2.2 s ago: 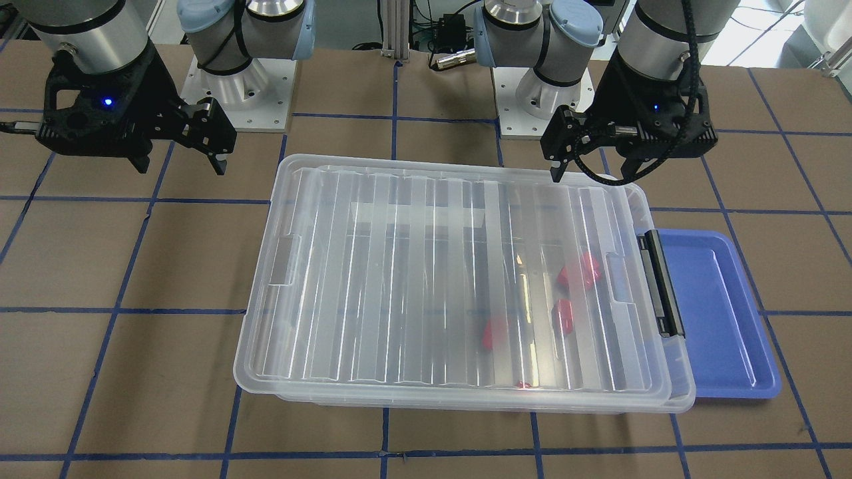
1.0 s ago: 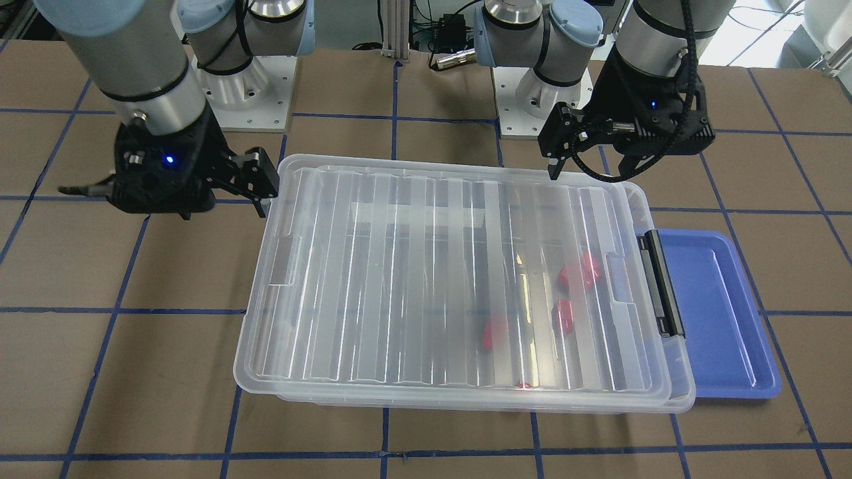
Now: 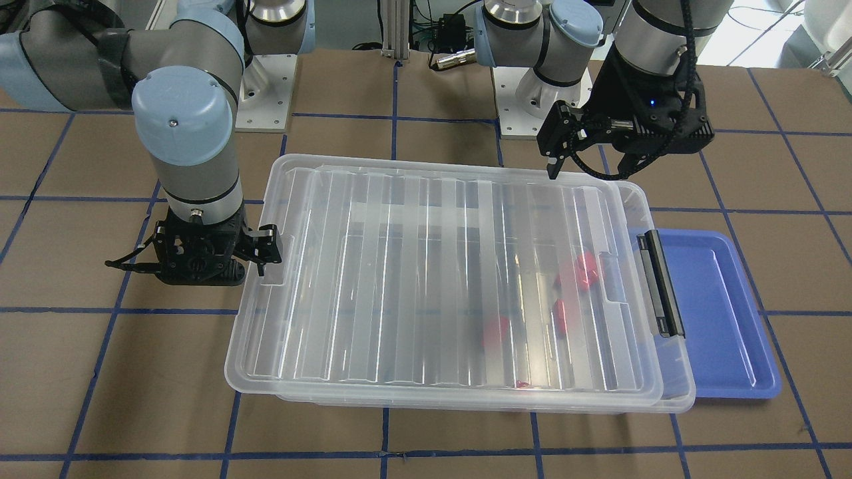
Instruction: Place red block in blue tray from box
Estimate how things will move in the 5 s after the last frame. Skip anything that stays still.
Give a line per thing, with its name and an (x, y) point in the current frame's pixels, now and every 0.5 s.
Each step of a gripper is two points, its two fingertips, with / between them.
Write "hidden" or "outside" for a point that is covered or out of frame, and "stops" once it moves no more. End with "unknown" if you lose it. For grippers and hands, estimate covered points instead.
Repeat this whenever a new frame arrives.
clear plastic box lid: (443, 277) (407, 277) (378, 276) (350, 275) (326, 274) stops
robot's left gripper: (617, 178)/(552, 177) (617, 176)/(551, 173) (621, 171)/(554, 165) (616, 190)/(553, 184) (607, 244)/(547, 241) (615, 284)/(559, 280) (608, 307)/(554, 301) (604, 312)/(553, 306) (593, 310)/(546, 305) (587, 317)/(542, 312) (582, 323)/(543, 318)
robot's right gripper: (256, 264)/(194, 264) (220, 268)/(155, 266) (163, 273)/(94, 269) (129, 272)/(59, 266) (165, 240)/(98, 239) (225, 181)/(157, 175) (234, 181)/(164, 175) stops

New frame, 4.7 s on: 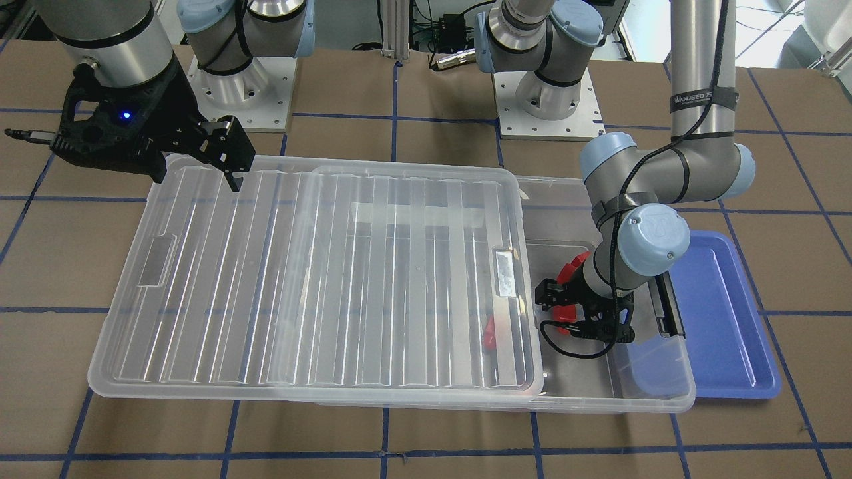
red block: (564, 315) (564, 315) (564, 315) (579, 305) (606, 285) (634, 264) (658, 274) (682, 293) (706, 311) stops
robot's left gripper: (585, 321)/(542, 316) (580, 323)/(543, 319) (576, 324)/(543, 320) (570, 326)/(552, 324) (587, 314)/(567, 312) (627, 264)/(604, 262) (718, 268)/(696, 264) (735, 310)/(716, 308) (727, 323)/(706, 321) (786, 320)/(731, 313) (750, 277)/(685, 261)
robot's right gripper: (233, 183)/(163, 176) (233, 182)/(164, 176) (229, 184)/(159, 177) (228, 182)/(158, 175) (228, 182)/(158, 175) (219, 186)/(150, 178) (138, 198)/(67, 191) (68, 215)/(2, 211) (103, 244)/(43, 243) (136, 251)/(77, 252) (134, 254)/(74, 256)

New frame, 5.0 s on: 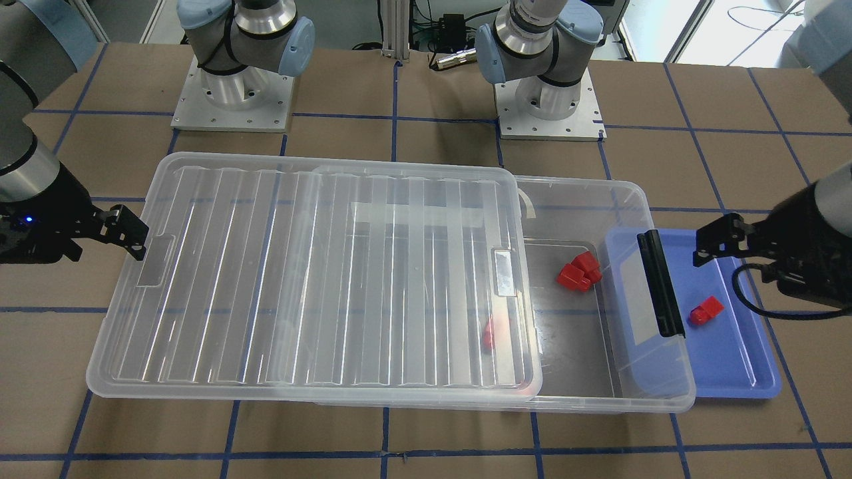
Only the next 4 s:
clear plastic box lid: (326, 274) (321, 274) (325, 275) (330, 275) (377, 276) (427, 278) (452, 278) stops
robot's left gripper: (757, 280)/(693, 265) (654, 230)/(583, 219) (583, 184)/(511, 175) (639, 169)/(568, 162) (636, 180)/(569, 174) (646, 179)/(577, 174) (655, 182)/(584, 178) (643, 183)/(572, 178) (641, 176)/(571, 171)
robot's right gripper: (135, 254)/(76, 255) (121, 253)/(60, 255) (109, 258)/(47, 260) (125, 260)/(65, 261) (169, 262)/(111, 261) (224, 263)/(167, 260) (247, 263)/(190, 260) (240, 227)/(178, 224) (236, 175)/(166, 172)

